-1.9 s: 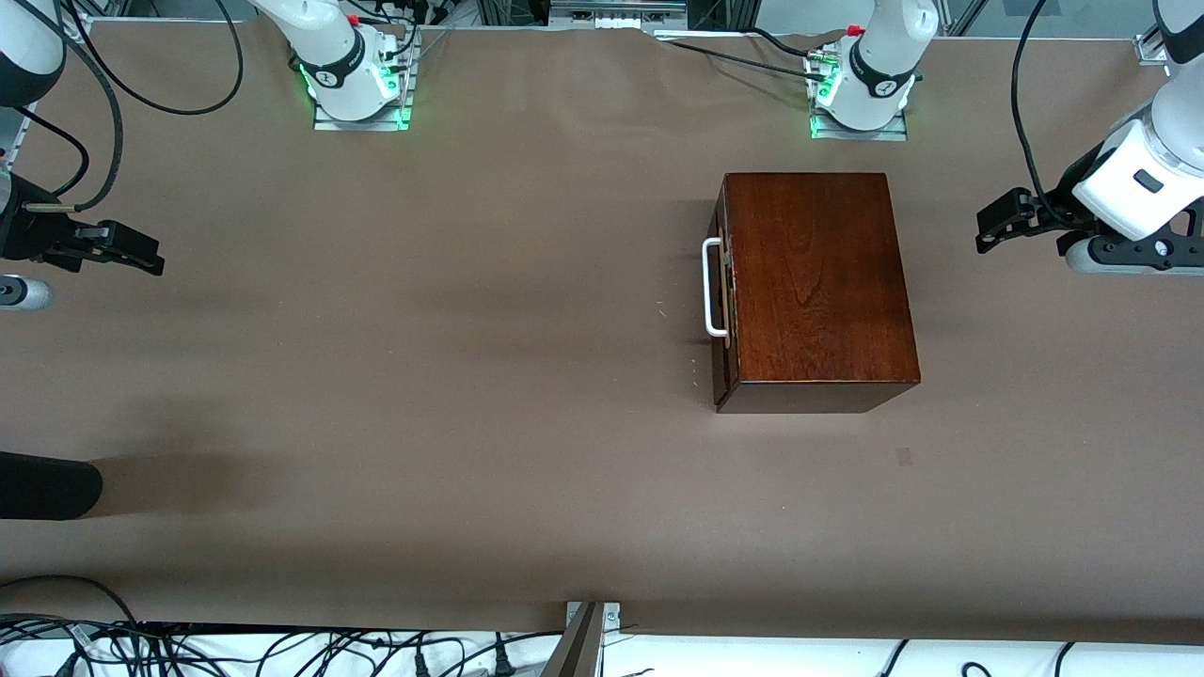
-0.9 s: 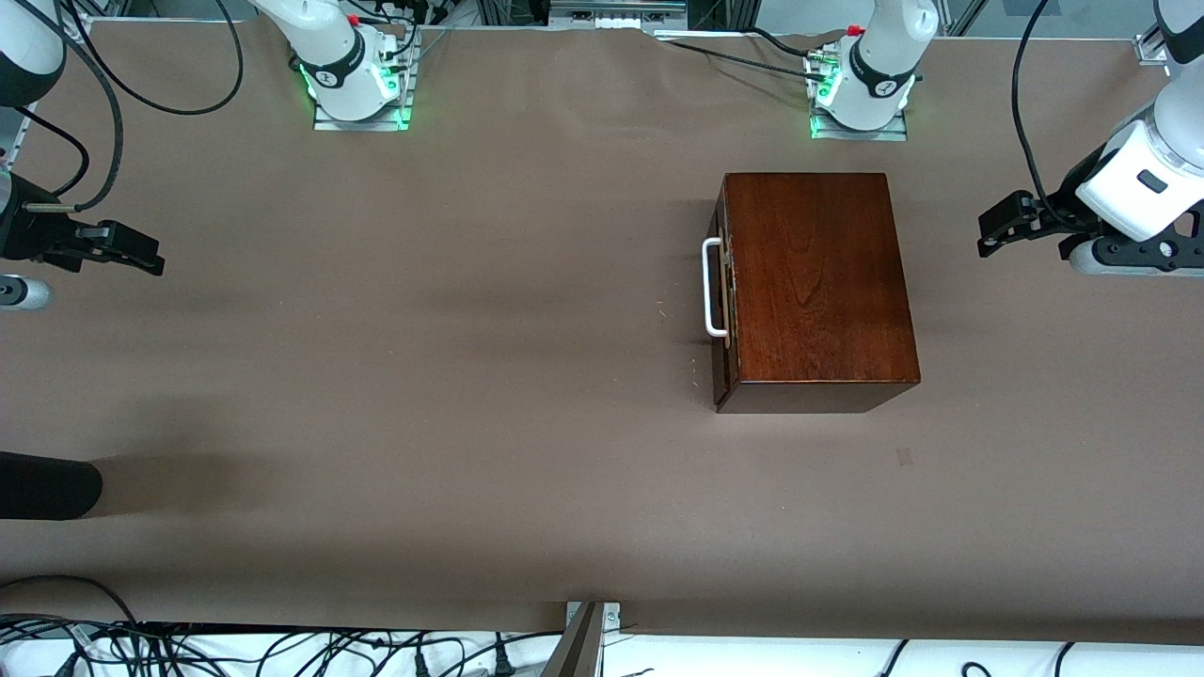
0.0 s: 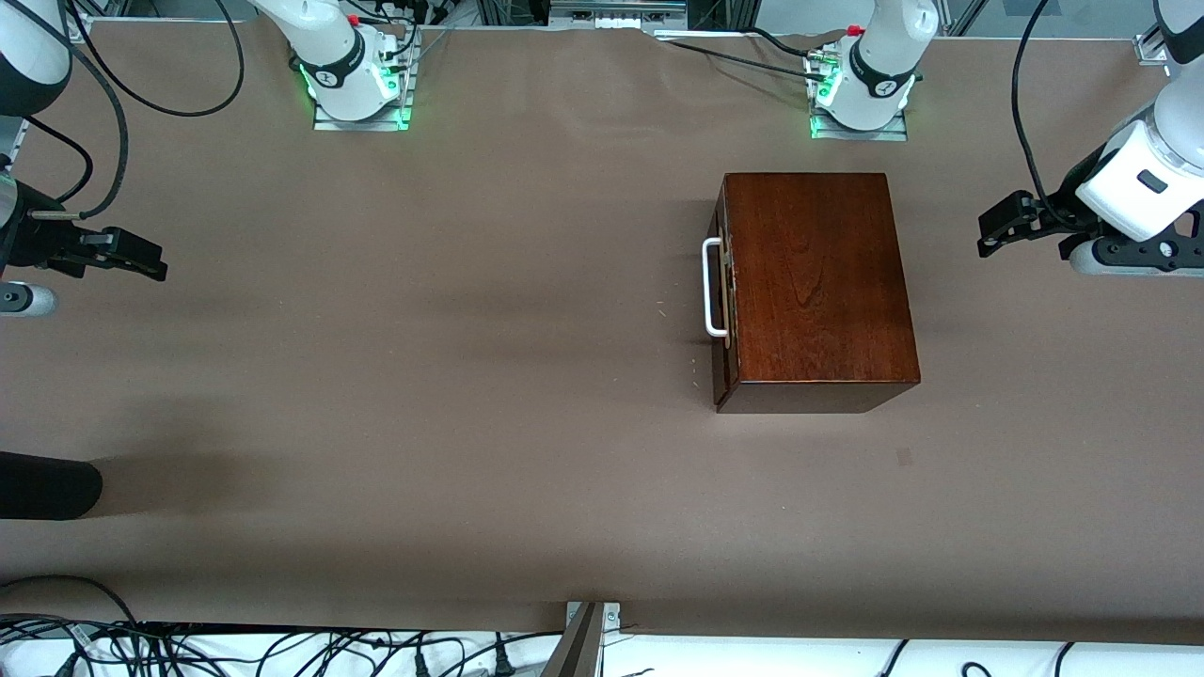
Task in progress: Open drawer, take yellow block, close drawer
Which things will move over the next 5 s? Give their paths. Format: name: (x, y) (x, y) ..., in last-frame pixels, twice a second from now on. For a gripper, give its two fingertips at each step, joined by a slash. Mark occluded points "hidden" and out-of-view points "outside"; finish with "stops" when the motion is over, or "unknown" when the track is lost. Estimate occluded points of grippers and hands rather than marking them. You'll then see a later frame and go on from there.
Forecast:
wooden drawer with white handle: (800, 290) (800, 290) (800, 290) (800, 290) (800, 290) (800, 290) (800, 290) (800, 290) (800, 290) (784, 290) (763, 290)
robot's left gripper: (983, 249)/(1059, 251) (977, 248)/(1053, 250) (941, 246)/(1016, 249) (832, 242)/(904, 242) (693, 240)/(757, 236) (653, 272)/(709, 272) (659, 294)/(712, 295) (659, 308)/(712, 310) (657, 310)/(709, 309) (647, 308)/(698, 306) (618, 301)/(669, 298)

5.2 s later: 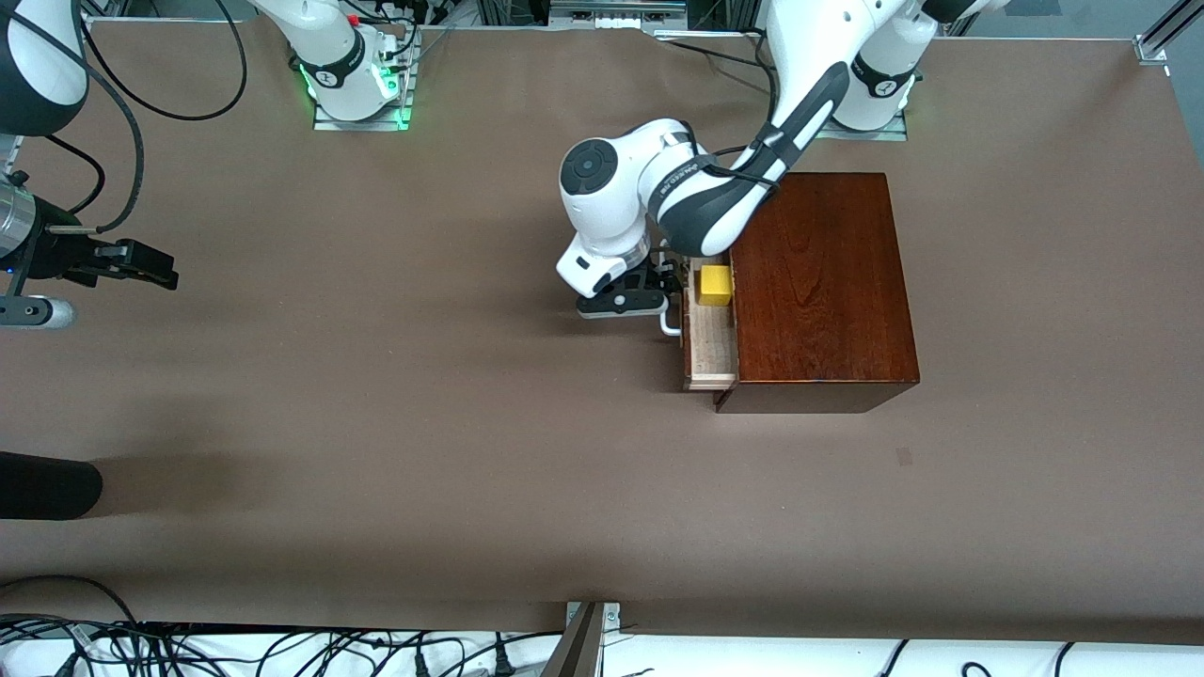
wooden drawer with white handle: (756, 290) (735, 290) (724, 290) (713, 290) stops
yellow block: (715, 284) (693, 284) (682, 284) (671, 284) stops
robot's left gripper: (612, 300)/(664, 297) (591, 295)/(642, 291) (570, 290)/(622, 285) (561, 288)/(613, 283) (564, 270)/(618, 264) (586, 257)/(647, 245) (686, 265)/(754, 254) (812, 240)/(887, 234) (929, 232)/(1007, 231) (988, 246)/(1065, 247) (996, 237)/(1073, 238)
robot's right gripper: (98, 279)/(171, 282) (98, 279)/(171, 282) (101, 280)/(174, 282) (102, 280)/(175, 282) (113, 281)/(186, 282) (166, 288)/(242, 281) (256, 282)/(328, 262) (349, 272)/(413, 237) (485, 254)/(537, 202) (567, 261)/(604, 203) (628, 284)/(652, 226)

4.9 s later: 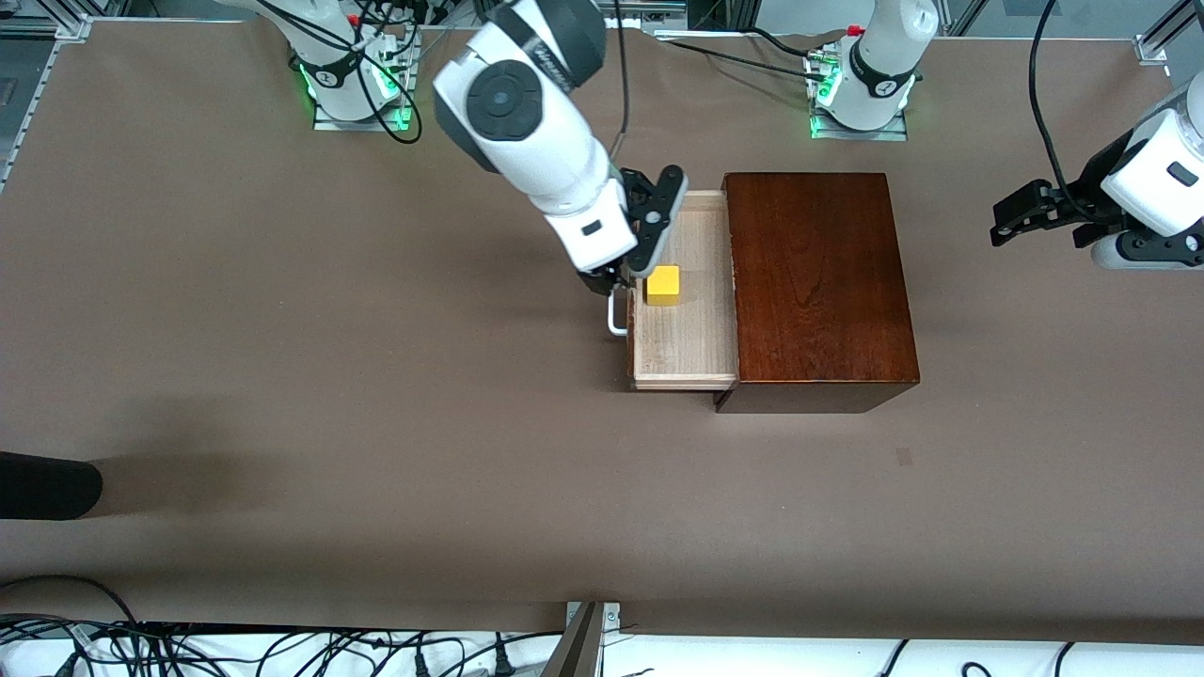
yellow block: (662, 284) (662, 284) (662, 284) (662, 284) (662, 284) (662, 283) (661, 281) (656, 265) (638, 238) (586, 250) (508, 259)
robot's right gripper: (621, 284)/(646, 225) (655, 288)/(671, 233) (655, 297)/(663, 246) (658, 296)/(663, 245) (658, 298)/(662, 249) (662, 302)/(665, 262) (660, 301)/(662, 273) (658, 277)/(661, 248) (633, 252)/(639, 221) (584, 259)/(605, 231) (494, 268)/(525, 246)

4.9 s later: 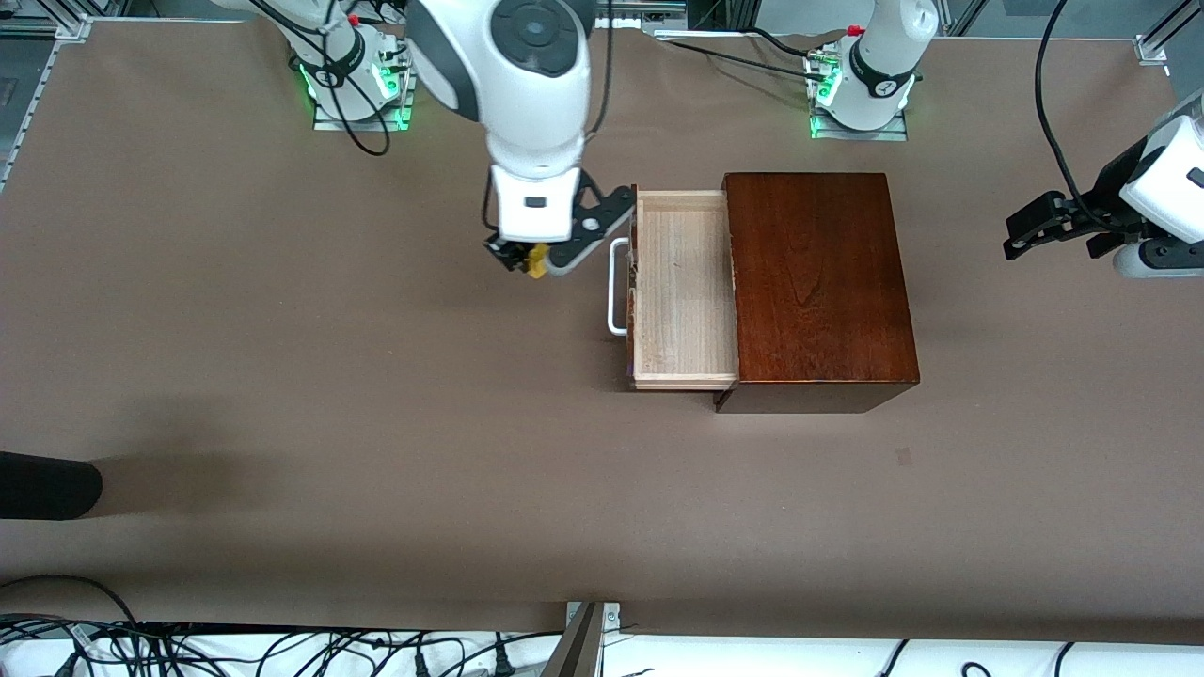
yellow block: (532, 258) (442, 263) (351, 269) (261, 275) (260, 282) (258, 289) (260, 292) (263, 292) (275, 294) stops
robot's left gripper: (1009, 251)/(1087, 249) (1010, 251)/(1088, 249) (999, 257)/(1077, 255) (961, 254)/(1038, 257) (818, 240)/(891, 236) (691, 232)/(756, 213) (605, 260)/(658, 233) (554, 262)/(598, 230) (566, 265)/(579, 255) (589, 279)/(589, 279) (601, 293)/(602, 293)
robot's right gripper: (520, 266)/(548, 242) (402, 269)/(437, 251) (314, 265)/(349, 254) (249, 276)/(282, 272) (248, 288)/(279, 287) (246, 294)/(277, 293) (247, 292)/(276, 292) (250, 293)/(278, 293) (271, 297)/(297, 295) (270, 299)/(303, 296) (266, 307)/(312, 299)

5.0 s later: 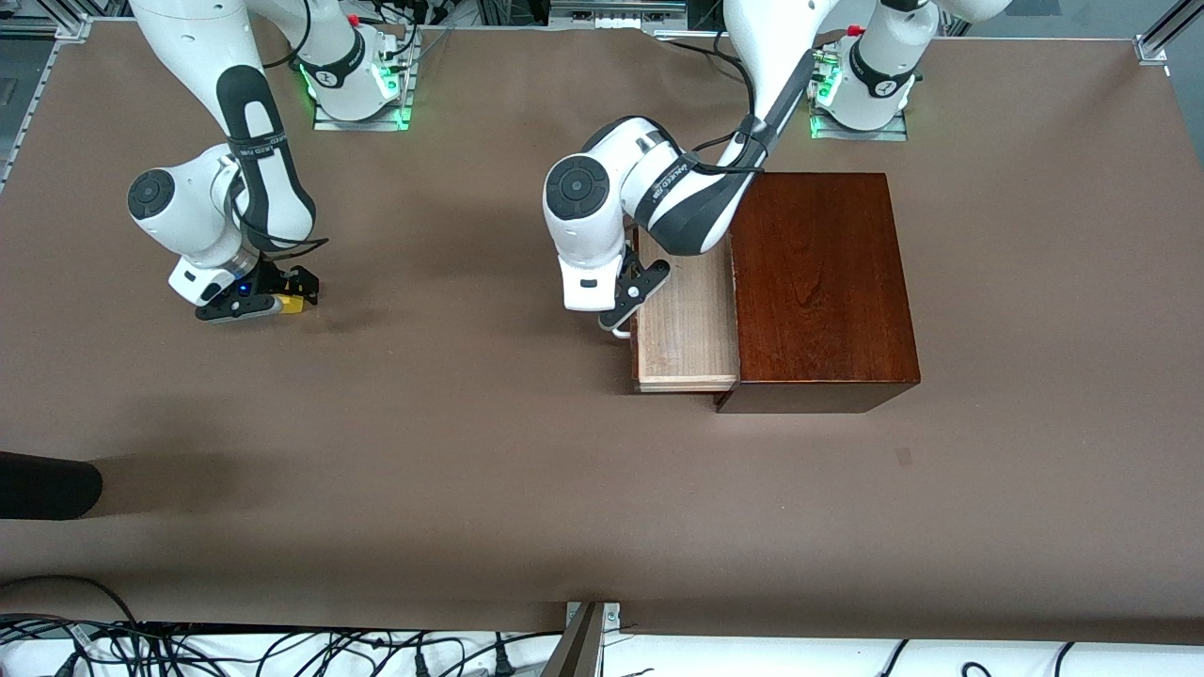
wooden drawer with white handle: (709, 290) (724, 290) (739, 290) (753, 290) (765, 290) (778, 290) (787, 290) (795, 290) stops
robot's left gripper: (601, 293)/(602, 293) (612, 295)/(613, 295) (632, 293)/(632, 293) (634, 294)/(634, 294) (658, 298)/(658, 298) (692, 308)/(692, 308) (695, 309)/(695, 309) (710, 314)/(711, 314) (712, 315)/(713, 314) (716, 315)/(717, 315) (701, 301)/(701, 301)
robot's right gripper: (266, 307)/(312, 299) (255, 305)/(301, 295) (219, 319)/(269, 303) (184, 320)/(244, 303) (199, 313)/(262, 299) (208, 307)/(275, 297) (173, 287)/(242, 280) (126, 264)/(196, 268) (100, 240)/(167, 250) stops

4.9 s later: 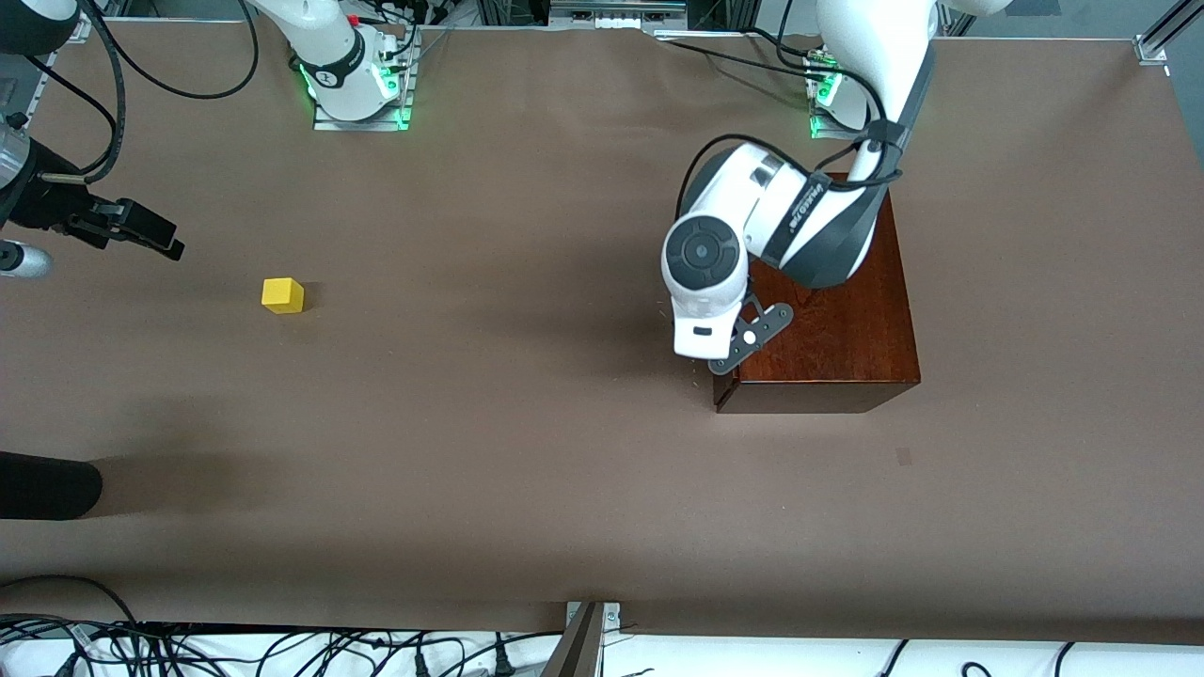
robot's left gripper: (710, 310)/(711, 309) (686, 287)/(702, 276) (725, 293)/(780, 262) (834, 280)/(902, 253) (945, 269)/(1019, 257) (973, 269)/(1050, 267) (973, 257)/(1051, 257) (972, 258)/(1050, 258) (977, 257)/(1056, 257) (964, 264)/(1042, 265) (969, 266)/(1047, 266)

